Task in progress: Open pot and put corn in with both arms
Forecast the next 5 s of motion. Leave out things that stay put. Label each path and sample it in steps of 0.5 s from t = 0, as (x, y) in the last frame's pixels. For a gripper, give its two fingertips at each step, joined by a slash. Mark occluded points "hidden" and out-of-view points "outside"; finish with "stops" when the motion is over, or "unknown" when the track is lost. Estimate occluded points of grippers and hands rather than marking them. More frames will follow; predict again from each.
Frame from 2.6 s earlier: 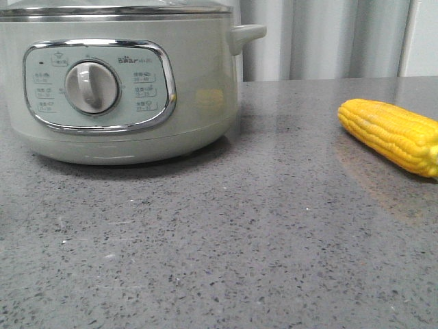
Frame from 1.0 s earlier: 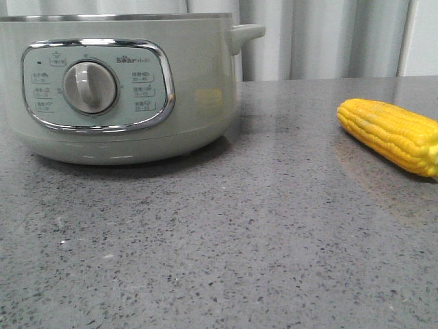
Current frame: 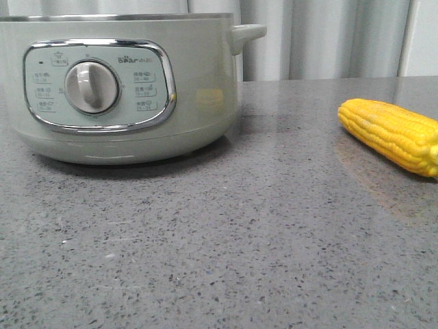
yellow corn cob: (394, 136) (394, 130) (394, 125) (393, 119) hidden hidden hidden hidden hidden hidden hidden
right gripper: outside outside outside (368, 130)/(413, 118) outside (89, 34)/(152, 37) outside outside outside outside outside

